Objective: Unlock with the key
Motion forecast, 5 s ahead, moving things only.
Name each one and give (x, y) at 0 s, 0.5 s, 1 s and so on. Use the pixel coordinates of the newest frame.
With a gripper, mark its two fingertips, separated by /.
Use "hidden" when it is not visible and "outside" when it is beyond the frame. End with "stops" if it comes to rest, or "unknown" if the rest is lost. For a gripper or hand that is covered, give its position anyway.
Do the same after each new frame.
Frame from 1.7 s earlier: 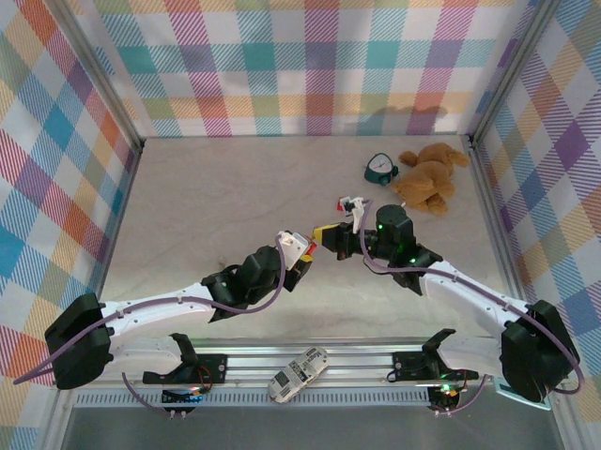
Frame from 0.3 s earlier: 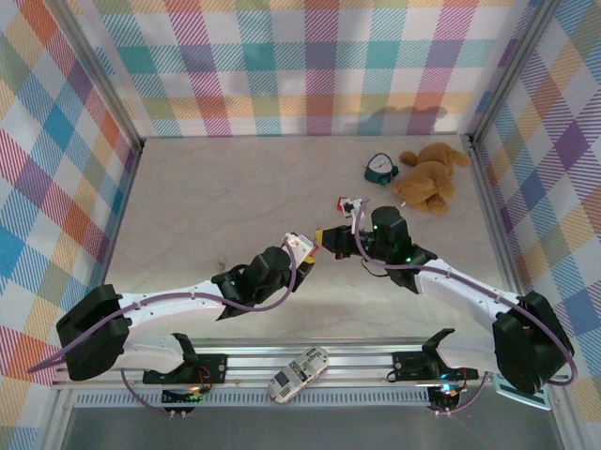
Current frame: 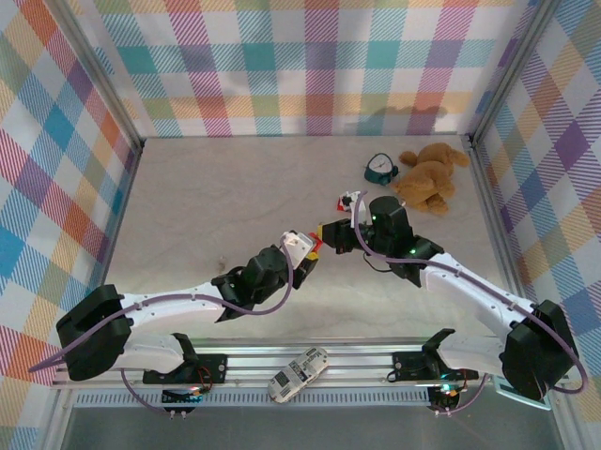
small silver key on ring: (319, 233) (325, 229) (330, 225) (332, 224) (332, 224) (332, 224) (332, 225) (333, 225) (332, 226) (330, 228) hidden
robot's left gripper: (305, 244)/(315, 252) (313, 243)/(322, 251) (316, 238)/(325, 246) stops
robot's right gripper: (318, 232)/(320, 231) (319, 236)/(324, 235) (317, 246)/(329, 241) (319, 246)/(333, 241) (323, 241)/(340, 235) (329, 229)/(345, 224) (335, 218)/(343, 215) (334, 220)/(336, 220) (334, 222)/(334, 222) (329, 228)/(329, 228) (330, 232)/(337, 230)

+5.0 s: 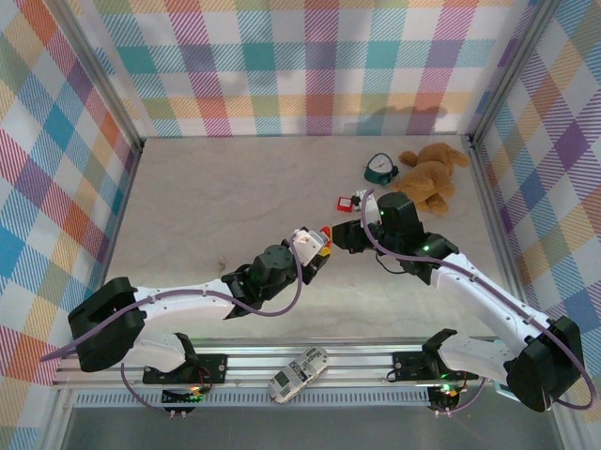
red padlock with long shackle: (321, 238) (322, 236) (323, 235) (325, 236) (326, 236) (328, 239) (329, 240) (332, 239) (337, 237) stops
small silver key on ring: hidden hidden (340, 230) (341, 232) (343, 234) (343, 237) (345, 239) (349, 238) (354, 237) (355, 237) hidden
robot's left gripper: (318, 237)/(327, 246) (314, 240)/(323, 249) (319, 229)/(326, 238) (318, 227)/(322, 235) (322, 232)/(325, 239) (323, 235)/(326, 242) (325, 236)/(327, 243) (329, 235)/(331, 241) (334, 233)/(336, 240) stops
robot's right gripper: (330, 232)/(336, 230) (336, 214)/(352, 211) (350, 222)/(366, 221) (349, 227)/(365, 227) (346, 232)/(362, 232) (345, 232)/(361, 232) (347, 229)/(365, 230) (350, 227)/(359, 240) (346, 227)/(351, 241) stops

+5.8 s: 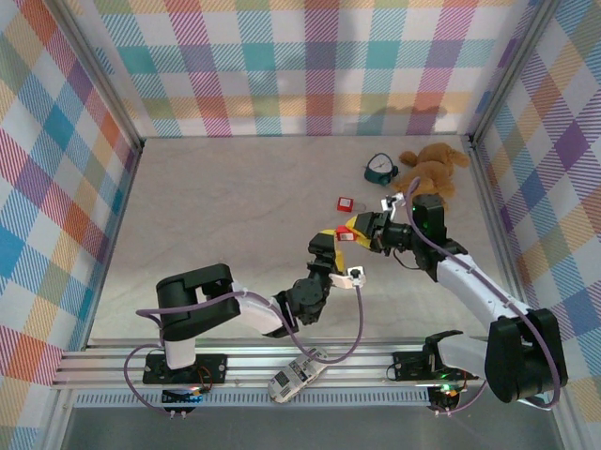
robot's left gripper: (333, 232)/(339, 251) (316, 229)/(328, 251) (315, 212)/(325, 237) (328, 237)/(331, 251) (329, 241)/(329, 241) (324, 239)/(324, 239) (320, 238)/(320, 239) (329, 219)/(337, 245) (350, 227)/(355, 248) (349, 229)/(352, 242) (350, 235)/(351, 241)

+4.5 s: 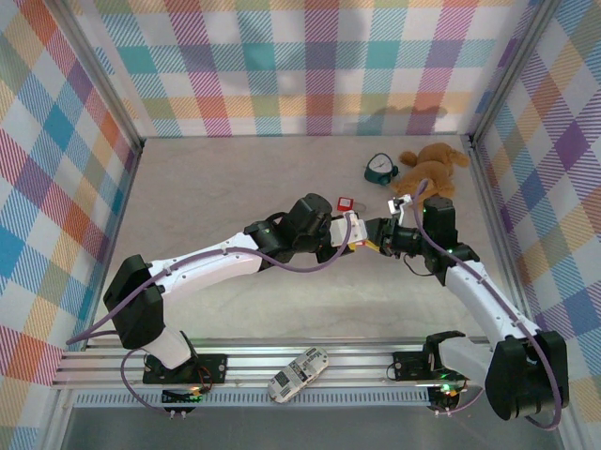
red padlock with long shackle: (349, 239) (349, 239) (341, 241) (338, 241) (342, 240) (346, 239) (331, 262) (325, 266) (326, 271) stops
small silver key on ring: hidden hidden (353, 239) hidden hidden hidden hidden hidden hidden (347, 265) (347, 265)
robot's left gripper: (349, 229)/(352, 242) (350, 235)/(351, 241) (340, 231)/(342, 237) (345, 227)/(347, 232) (348, 230)/(349, 235) (334, 236)/(341, 260) (279, 236)/(300, 260) (283, 245)/(303, 268) (281, 248)/(303, 270) (264, 245)/(293, 266) (228, 246)/(266, 254)
robot's right gripper: (355, 231)/(359, 236) (356, 231)/(359, 235) (358, 228)/(369, 240) (354, 227)/(362, 244) (351, 230)/(355, 237) (354, 231)/(357, 235) (334, 257)/(337, 261) (330, 259)/(333, 263) (330, 263)/(339, 270) (343, 256)/(361, 265) (342, 213)/(367, 215)

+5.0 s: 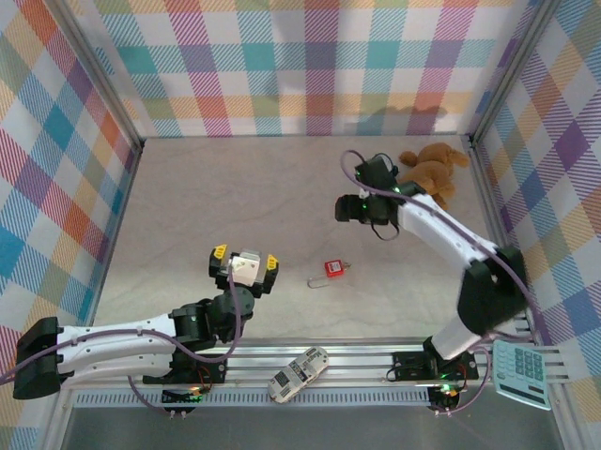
red padlock with short shackle: hidden (348, 204) (348, 205) (345, 206) (344, 207) (344, 207) (344, 207) (329, 217) (305, 233) (280, 249) (270, 255)
robot's left gripper: (228, 246)/(266, 254) (224, 248)/(263, 255) (221, 248)/(260, 255) (228, 247)/(266, 256) (248, 210)/(286, 217) (319, 182)/(349, 191) (332, 201)/(351, 206) (331, 203)/(343, 207) (284, 231)/(296, 235) (261, 253)/(274, 253) (237, 240)/(263, 237)
robot's right gripper: (342, 214)/(367, 215) (332, 208)/(358, 202) (336, 205)/(359, 203) (327, 206)/(344, 207) (322, 214)/(338, 218) (370, 223)/(395, 233) (380, 217)/(406, 227) (380, 218)/(405, 227) (372, 223)/(393, 231) (325, 251)/(347, 251) (312, 254)/(334, 252)

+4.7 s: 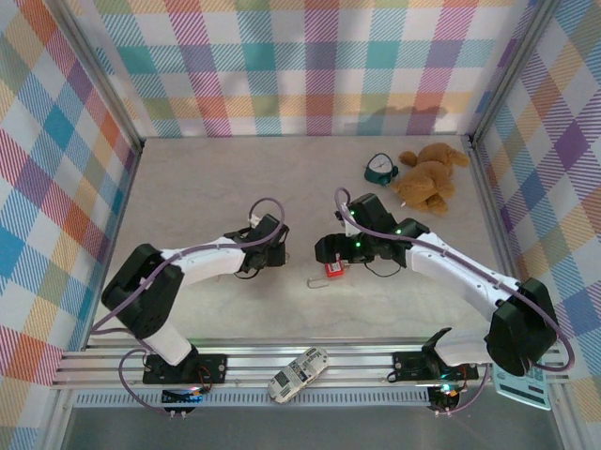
small silver key on ring: (222, 266) hidden hidden hidden hidden hidden hidden hidden (245, 265) stops
robot's left gripper: (255, 253)/(277, 253) (203, 253)/(228, 244) (215, 268)/(233, 258) (238, 262)/(254, 253) (200, 244)/(222, 228) (192, 261)/(216, 244) (194, 263)/(218, 247) stops
robot's right gripper: (319, 254)/(342, 253) (291, 264)/(312, 260) (284, 268)/(303, 263) (277, 262)/(296, 258) (259, 246)/(267, 243) (246, 269)/(262, 264) (248, 258)/(263, 253) (245, 258)/(256, 252) (252, 252)/(263, 245) (252, 256)/(263, 249) (242, 256)/(255, 248)

